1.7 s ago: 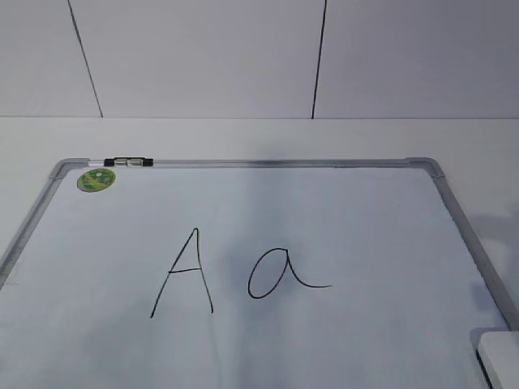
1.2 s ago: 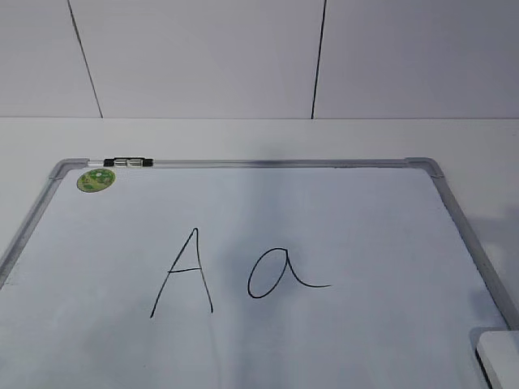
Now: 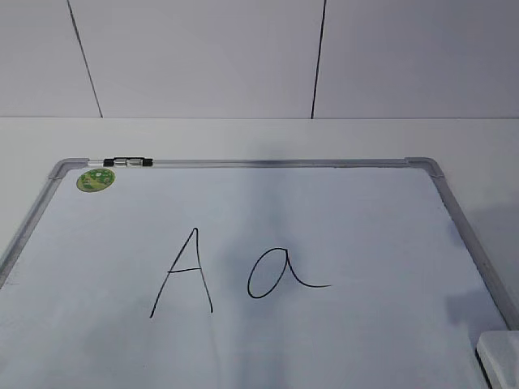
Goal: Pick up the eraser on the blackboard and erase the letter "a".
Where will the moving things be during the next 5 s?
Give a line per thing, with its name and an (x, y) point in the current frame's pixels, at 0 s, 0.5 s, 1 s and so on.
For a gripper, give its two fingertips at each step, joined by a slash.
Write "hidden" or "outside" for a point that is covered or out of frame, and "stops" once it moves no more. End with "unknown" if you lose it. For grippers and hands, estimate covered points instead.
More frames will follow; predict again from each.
white board eraser: (517, 387) (517, 387) (517, 387) (517, 387) (517, 387) (517, 387) (517, 387) (517, 387) (517, 383) (517, 355) (517, 290)
robot's right gripper: outside outside outside outside outside outside outside outside outside (515, 366)/outside (504, 291)/outside

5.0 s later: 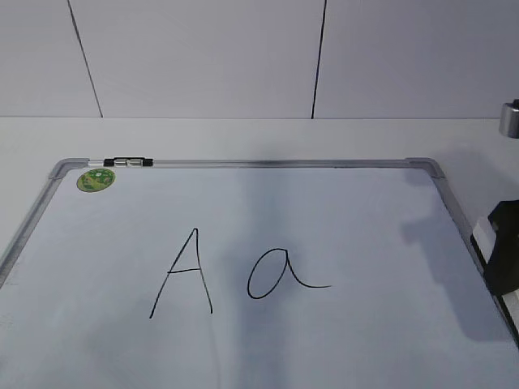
robot's left gripper: outside outside outside outside outside outside/(6, 234) outside/(12, 248) outside/(23, 258) outside/(29, 260) (2, 254)/(27, 248) (10, 259)/(23, 256)
robot's right gripper: (504, 291)/outside (501, 290)/outside (501, 291)/outside (499, 288)/outside (498, 287)/outside (497, 286)/outside (496, 286)/outside (489, 286)/outside (491, 290)/outside stops

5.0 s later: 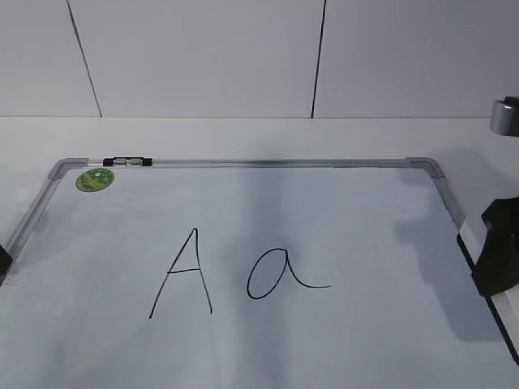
white board eraser: (517, 289) (517, 289) (512, 288) (487, 286) (422, 289) (339, 264) (312, 281) (294, 286) (285, 287) (285, 290) (283, 300)
robot's left gripper: (11, 259)/(22, 256) (15, 264)/(25, 261) (20, 261)/(21, 260) stops
robot's right gripper: (491, 290)/outside (491, 290)/outside (491, 290)/outside (461, 283)/(513, 282) (382, 282)/(432, 268) (305, 256)/(348, 236) (281, 282)/(321, 261) (265, 275)/(303, 255) (249, 286)/(286, 265) (274, 267)/(312, 248) (286, 265)/(323, 245)

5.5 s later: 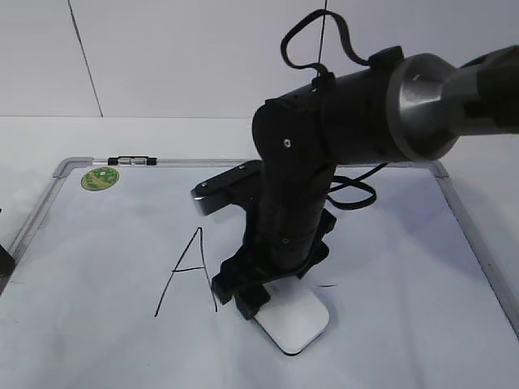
white board eraser: (282, 309) (315, 279) (329, 266) (310, 287) (385, 239) (440, 219) (479, 263) (471, 267) (484, 267) (490, 269) (475, 269)
robot's right gripper: (245, 312)/(280, 283) (278, 279)/(315, 260) (305, 262)/(341, 244) (273, 287)/(309, 263) (362, 241)/(401, 228) (406, 222)/(454, 211) (452, 255)/(504, 250) (438, 269)/(486, 266) (451, 268)/(499, 265) (459, 272)/(507, 267) (446, 268)/(493, 264)

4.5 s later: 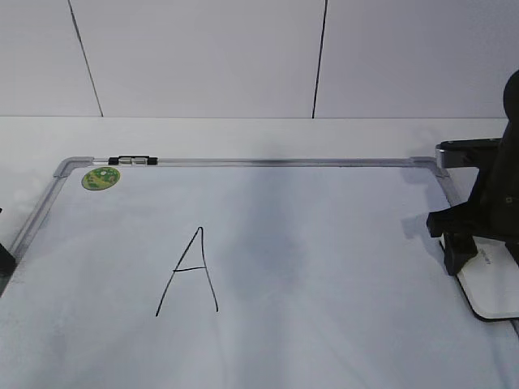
white board eraser: (490, 269) (474, 269) (471, 269) stops
robot's left gripper: (22, 259)/(24, 258) (22, 259)/(24, 258) (21, 259)/(25, 258) (19, 259)/(29, 256) (5, 229)/(29, 220) outside outside stops
robot's right gripper: (459, 272)/(507, 267) (445, 268)/(492, 264) (442, 254)/(493, 249) (459, 225)/(512, 219) (462, 220)/(517, 216) (477, 185)/outside outside outside outside stops

